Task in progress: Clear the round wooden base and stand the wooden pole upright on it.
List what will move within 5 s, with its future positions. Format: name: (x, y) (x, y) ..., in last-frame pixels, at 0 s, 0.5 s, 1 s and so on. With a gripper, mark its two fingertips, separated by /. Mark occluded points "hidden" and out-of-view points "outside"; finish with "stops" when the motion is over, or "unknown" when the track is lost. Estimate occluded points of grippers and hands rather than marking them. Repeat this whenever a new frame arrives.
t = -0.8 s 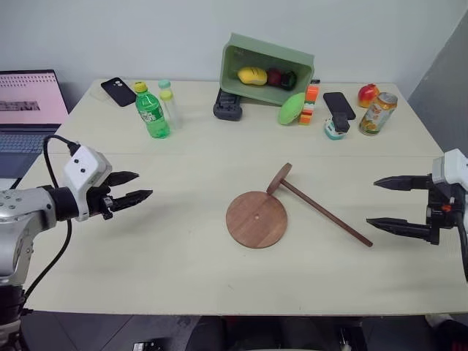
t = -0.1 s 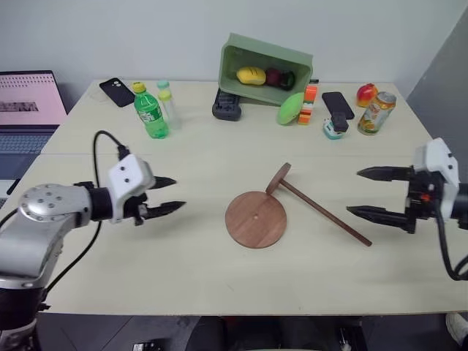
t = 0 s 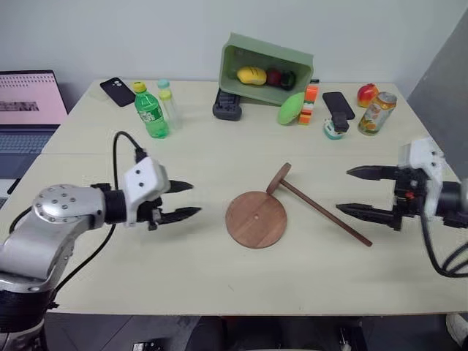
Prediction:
wooden pole with round disc top: (310, 202) (310, 202) (310, 202) (310, 202) (308, 196) (294, 141) (283, 115) (273, 135) (268, 145) (267, 148) (267, 152)
left gripper: (194, 186)/(202, 208) (252, 208)/(256, 234) (266, 212)/(269, 238) (266, 213)/(270, 239) (265, 213)/(270, 238) (235, 203)/(241, 226) (211, 198)/(217, 221) (216, 204)/(219, 228) (217, 207)/(218, 231) stops
right gripper: (346, 172)/(336, 206) (308, 185)/(295, 208) (307, 192)/(294, 212) (306, 197)/(299, 208) (304, 195)/(300, 203) (286, 154)/(282, 161) (263, 135)/(258, 142) (254, 151)/(250, 158) (250, 159)/(246, 166) (250, 161)/(245, 168) (249, 164)/(245, 172)

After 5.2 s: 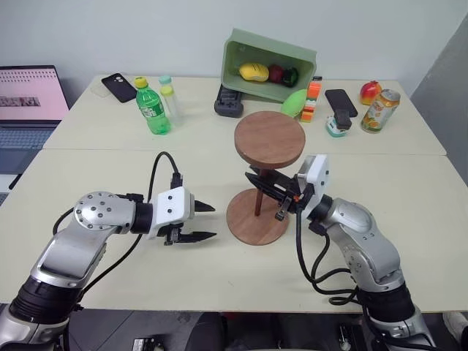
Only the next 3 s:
left gripper: (216, 210)/(217, 234) (216, 210)/(217, 234) (216, 209)/(218, 233) (215, 209)/(218, 232) (215, 205)/(219, 228) (216, 198)/(221, 221) (211, 194)/(217, 216)
right gripper: (249, 166)/(245, 173) (247, 167)/(243, 173) (250, 167)/(245, 174) (251, 168)/(246, 174) (258, 175)/(252, 185) (270, 191)/(259, 212) (289, 201)/(277, 232)

